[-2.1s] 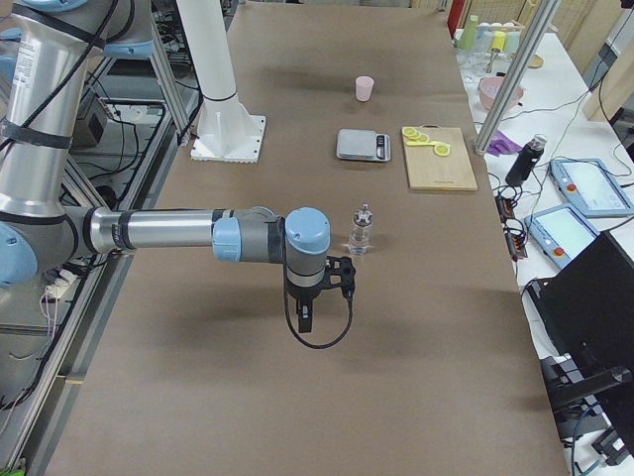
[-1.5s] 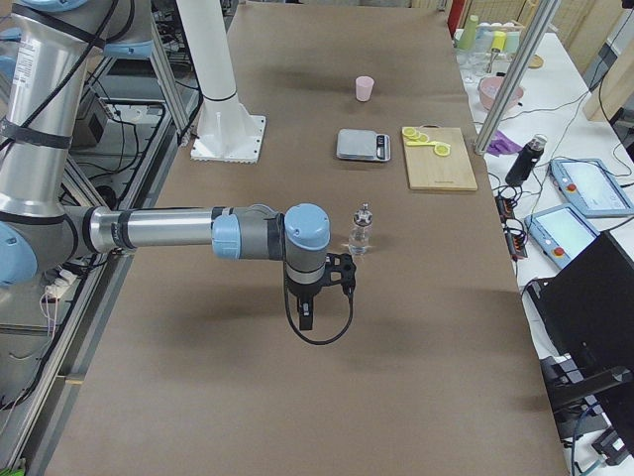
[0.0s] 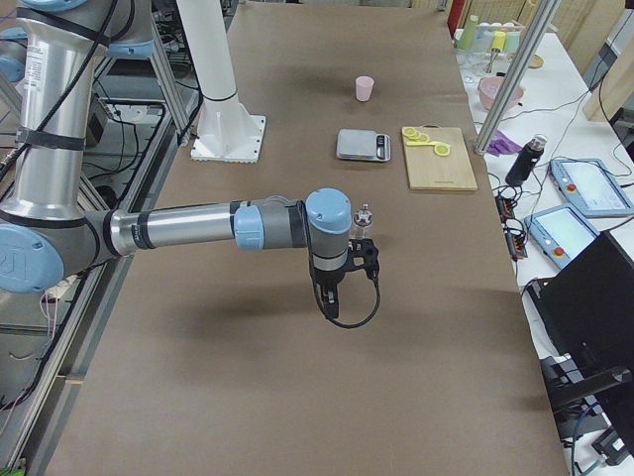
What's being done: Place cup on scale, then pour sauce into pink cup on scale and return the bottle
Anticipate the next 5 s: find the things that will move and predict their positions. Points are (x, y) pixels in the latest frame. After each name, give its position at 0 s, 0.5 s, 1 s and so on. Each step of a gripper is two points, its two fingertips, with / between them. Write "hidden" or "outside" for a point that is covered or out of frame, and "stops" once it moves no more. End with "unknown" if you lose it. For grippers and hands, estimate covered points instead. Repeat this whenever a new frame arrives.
pink cup: (365, 88) (365, 88) (365, 88) (365, 88) (365, 88) (365, 88) (365, 88) (366, 89) (366, 97) (367, 104) (367, 112)
robot's left gripper: outside outside (388, 11)/(381, 17) (374, 46)/(371, 53) (367, 65)/(363, 73) (366, 76)/(364, 81) (367, 80)/(366, 82) (368, 80)/(368, 81) (375, 82)/(375, 82) (374, 91)/(374, 91) (366, 103)/(366, 104)

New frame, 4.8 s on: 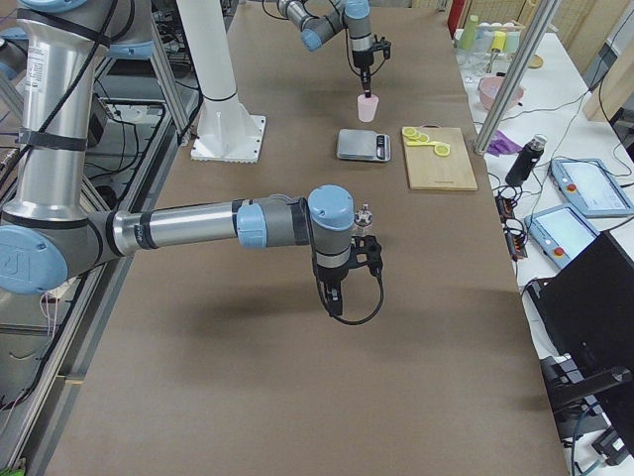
pink cup: (368, 108) (365, 117) (363, 125) (362, 132) stops
robot's left gripper: (369, 98)/(369, 98) (365, 112)/(365, 113) (363, 122)/(363, 122) (363, 123)/(363, 123) (363, 123)/(363, 123) (364, 118)/(363, 126) (370, 104)/(367, 117) (381, 73)/(375, 87) (396, 36)/(387, 49) (397, 4)/(391, 16) outside
robot's right gripper: (329, 280)/(334, 312) (328, 280)/(334, 312) (328, 280)/(334, 312) (329, 280)/(334, 312) (328, 280)/(334, 312) (328, 280)/(334, 312) (331, 277)/(337, 309) (335, 266)/(344, 297) (340, 256)/(353, 285) (334, 247)/(347, 276) (330, 242)/(346, 269)

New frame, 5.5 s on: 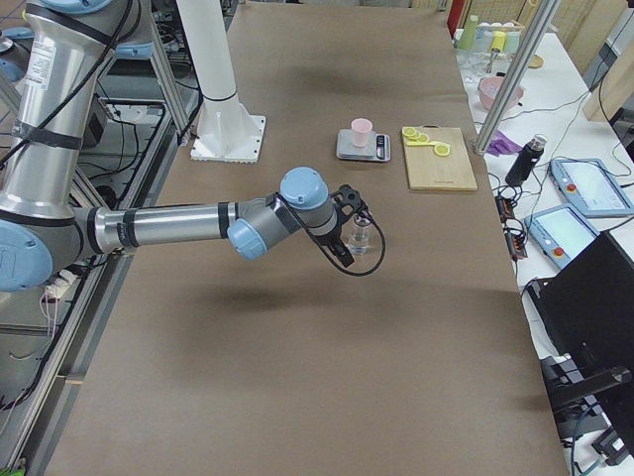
robot's right gripper: (326, 237)/(346, 262) (329, 252)/(351, 273) (337, 250)/(360, 268) (342, 248)/(365, 265) (347, 246)/(370, 261) (350, 240)/(373, 254) (351, 234)/(373, 248) (349, 232)/(372, 246) (350, 232)/(370, 244) (354, 228)/(370, 236) (356, 228)/(372, 236)

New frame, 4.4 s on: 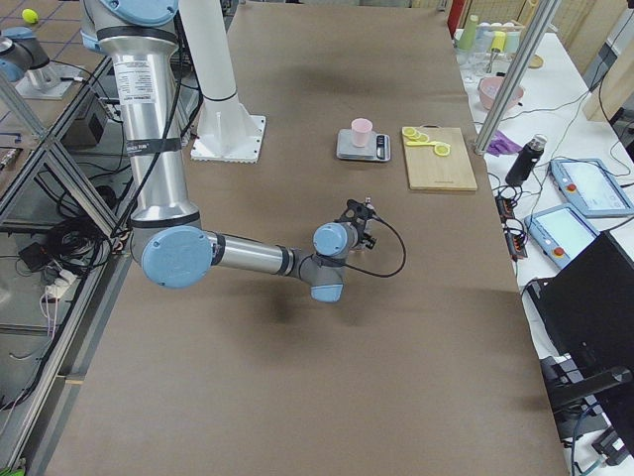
clear glass sauce bottle: (363, 226) (365, 225) (370, 222) (378, 213) (379, 201) (380, 189) (380, 177) (375, 171) (368, 163) (362, 157) (356, 152)
robot's right gripper: (354, 229)/(370, 238) (356, 227)/(372, 235) (361, 228)/(377, 237) (369, 219)/(385, 229) (372, 205)/(387, 216) (373, 200)/(387, 210) (371, 190)/(386, 196) (366, 186)/(382, 188) (360, 179)/(376, 179) (351, 170)/(366, 168) (345, 162)/(359, 158)

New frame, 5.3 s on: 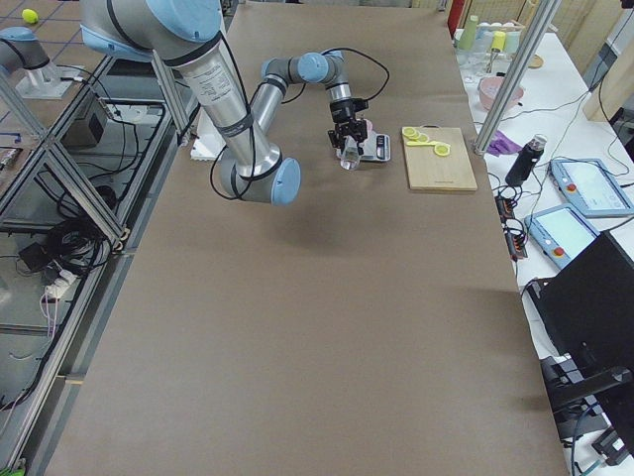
clear glass sauce bottle: (352, 148) (349, 143) (349, 140) (349, 137) (348, 134) (349, 134) (351, 134) (352, 132) (352, 130) (364, 143) (375, 156)
robot's right gripper: (346, 161)/(361, 157) (343, 156)/(357, 151) (343, 155)/(358, 150) (344, 151)/(359, 145) (342, 148)/(357, 142) (342, 147)/(357, 141) (345, 147)/(360, 141) (347, 146)/(361, 141) (351, 142)/(365, 141) (367, 157)/(383, 160) (370, 172)/(386, 179)

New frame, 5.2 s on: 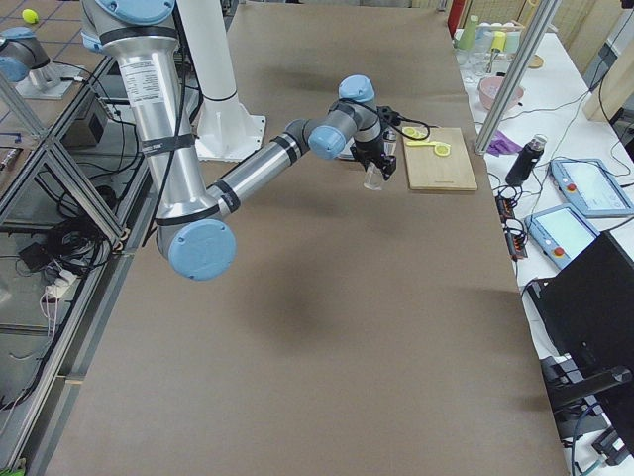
clear glass sauce bottle: (380, 162) (376, 183) (372, 203) (368, 213) (364, 212) (361, 212) stops
robot's right gripper: (368, 177)/(385, 184) (364, 190)/(381, 199) (364, 212)/(381, 221) (359, 223)/(375, 232) (355, 223)/(371, 232) (352, 216)/(368, 224) (350, 215)/(366, 223) (351, 217)/(367, 225) (351, 217)/(368, 225) (348, 215)/(371, 227) (346, 218)/(369, 229)

